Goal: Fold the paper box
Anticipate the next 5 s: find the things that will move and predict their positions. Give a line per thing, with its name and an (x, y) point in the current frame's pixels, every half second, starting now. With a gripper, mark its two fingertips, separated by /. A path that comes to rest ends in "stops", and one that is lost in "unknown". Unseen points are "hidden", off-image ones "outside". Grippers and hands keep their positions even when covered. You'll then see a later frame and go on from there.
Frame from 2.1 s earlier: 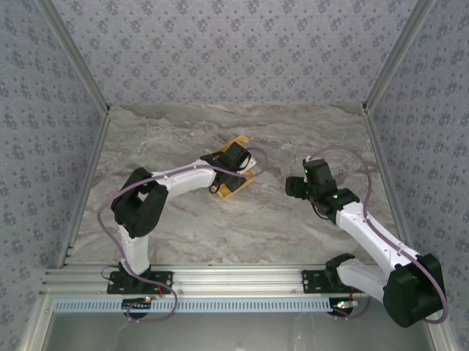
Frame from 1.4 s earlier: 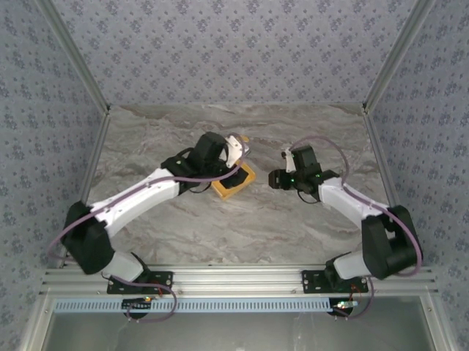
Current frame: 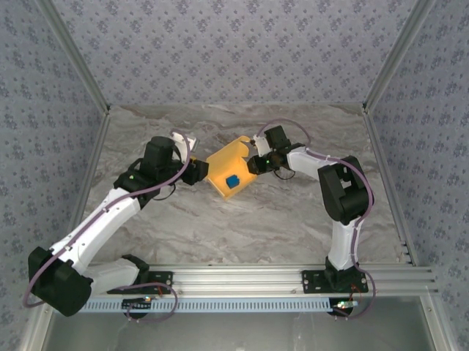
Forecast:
yellow paper box: (232, 168) (232, 165) (237, 169) (243, 172) (245, 175) (247, 178) (249, 180) (249, 180) (249, 180) (250, 178) (249, 175)
small blue block: (232, 181) (233, 180) (239, 186) (244, 191) (246, 192) (248, 193) (249, 194) (249, 194) (249, 194) (249, 193) (248, 190)
robot's left gripper: (196, 160)/(207, 165) (196, 160)/(207, 165) (196, 162)/(207, 166) (196, 164)/(207, 168) (197, 165)/(208, 169) (199, 166)/(210, 169) (211, 176)/(222, 180) (218, 174)/(226, 177) (224, 171)/(228, 173) (226, 170)/(227, 170) (228, 167)/(228, 167)
robot's right gripper: (249, 168)/(253, 167) (252, 169)/(254, 169) (260, 179)/(262, 178) (267, 188)/(269, 188) (270, 191)/(274, 190) (268, 189)/(278, 187) (274, 166)/(289, 163) (271, 165)/(279, 163) (270, 167)/(274, 165) stops

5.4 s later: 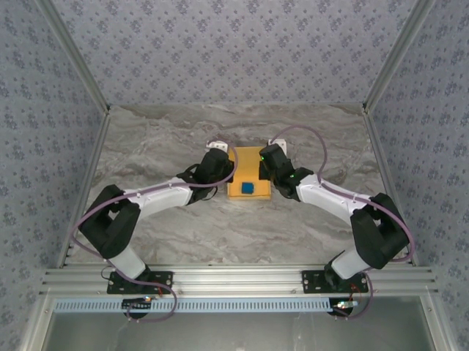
yellow paper box: (248, 173) (248, 173) (249, 178) (250, 184) (252, 187) (252, 188) (253, 189) (251, 187) (250, 186) stops
robot's left gripper: (227, 162)/(227, 162) (227, 164)/(227, 164) (226, 172)/(226, 172) (227, 178)/(227, 178) stops
robot's right gripper: (270, 163)/(271, 163) (269, 162)/(270, 162) (267, 167)/(268, 167) (270, 177)/(270, 177) (270, 180)/(270, 180) (270, 181)/(271, 181) (270, 181)/(273, 181) (268, 181)/(276, 180) (266, 181)/(276, 180) (272, 162)/(287, 162) (256, 161)/(270, 160)

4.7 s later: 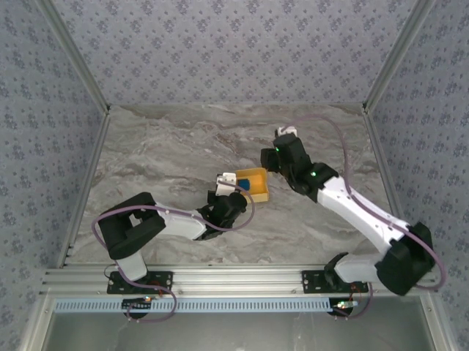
yellow paper box: (248, 186) (248, 186) (245, 190) (242, 193) (240, 195) (239, 195) (239, 195) (239, 195) (239, 196) (240, 198) (242, 200)
robot's left gripper: (224, 180)/(224, 180) (223, 180)/(223, 180) (223, 186)/(224, 186) (217, 193)/(222, 194) (207, 196)/(219, 199) (206, 201)/(222, 207) (205, 208)/(221, 218) (195, 190)/(213, 194) (206, 189)/(222, 191) (206, 194)/(222, 197) (210, 196)/(225, 198)
robot's right gripper: (266, 153)/(281, 152) (255, 164)/(268, 163) (255, 178)/(267, 177) (255, 186)/(268, 185) (255, 187)/(268, 185) (254, 188)/(266, 186) (254, 188)/(266, 186) (254, 187)/(266, 186) (255, 187)/(267, 185) (259, 193)/(270, 192) (258, 194)/(270, 192)

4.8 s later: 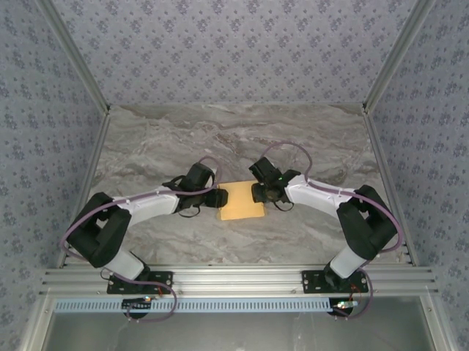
yellow paper box: (241, 200) (243, 200) (242, 199) (241, 198) (241, 196) (241, 195) (241, 195) (241, 195) (241, 194) (240, 191) (242, 190)
robot's left gripper: (209, 196)/(224, 197) (210, 194)/(226, 195) (221, 172)/(237, 176) (228, 176)/(241, 179) (225, 182)/(237, 184) (218, 189)/(230, 191) (219, 188)/(230, 190) (220, 189)/(230, 190) (221, 189)/(230, 190) stops
robot's right gripper: (258, 194)/(270, 192) (255, 191)/(268, 188) (256, 203)/(271, 198) (250, 228)/(263, 223) (249, 217)/(261, 213) (256, 204)/(267, 202) (255, 205)/(266, 207) (253, 203)/(260, 205) (254, 202)/(255, 202) (254, 196)/(254, 196) (258, 195)/(258, 195)

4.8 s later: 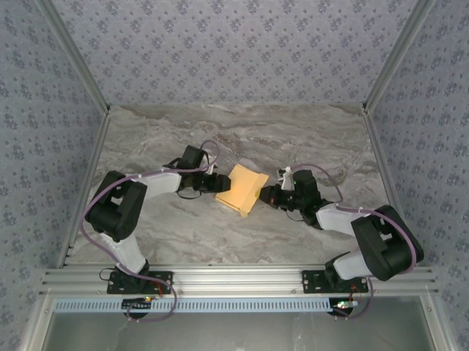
yellow paper box: (241, 190) (243, 190) (245, 191) (244, 190) (244, 190) (243, 189) (240, 187) (239, 186) (237, 184) stops
robot's left gripper: (223, 188)/(231, 187) (224, 190)/(232, 189) (223, 186)/(233, 185) (226, 185)/(232, 184) (228, 185)/(230, 184) (225, 185)/(227, 184) (225, 185)/(227, 184) (224, 186)/(227, 184) (224, 188)/(229, 185) (208, 177)/(219, 176) (208, 190)/(224, 198)
robot's right gripper: (256, 194)/(256, 194) (260, 196)/(260, 196) (260, 196)/(262, 197) (261, 196)/(263, 197) (258, 194)/(261, 196) (256, 190)/(257, 190) (253, 186)/(253, 186) (248, 182)/(249, 183) (241, 179)/(242, 180) (237, 178)/(238, 178) (236, 176)/(236, 177)

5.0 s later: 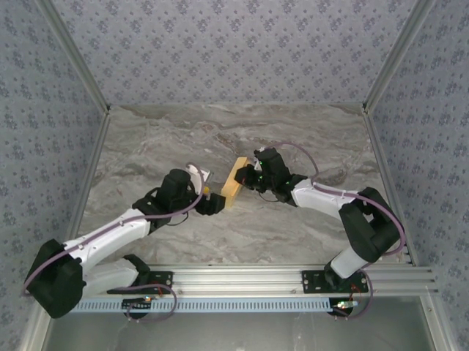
yellow paper box: (235, 182) (235, 182) (235, 182) (237, 182) (239, 182) (241, 183) (243, 190) (244, 195) stops
robot's left gripper: (208, 190)/(224, 197) (219, 189)/(235, 200) (225, 186)/(237, 195) (226, 186)/(235, 192) (226, 187)/(232, 194) (226, 182)/(230, 190) (228, 186)/(229, 195) stops
robot's right gripper: (236, 176)/(237, 177) (236, 176)/(236, 176) (235, 176)/(236, 176) (236, 173)/(240, 176) (259, 164)/(268, 164) (270, 179)/(280, 173) (268, 185)/(276, 178) (264, 193)/(272, 185) (263, 191)/(270, 185) (267, 186)/(271, 183) (266, 183)/(267, 182)

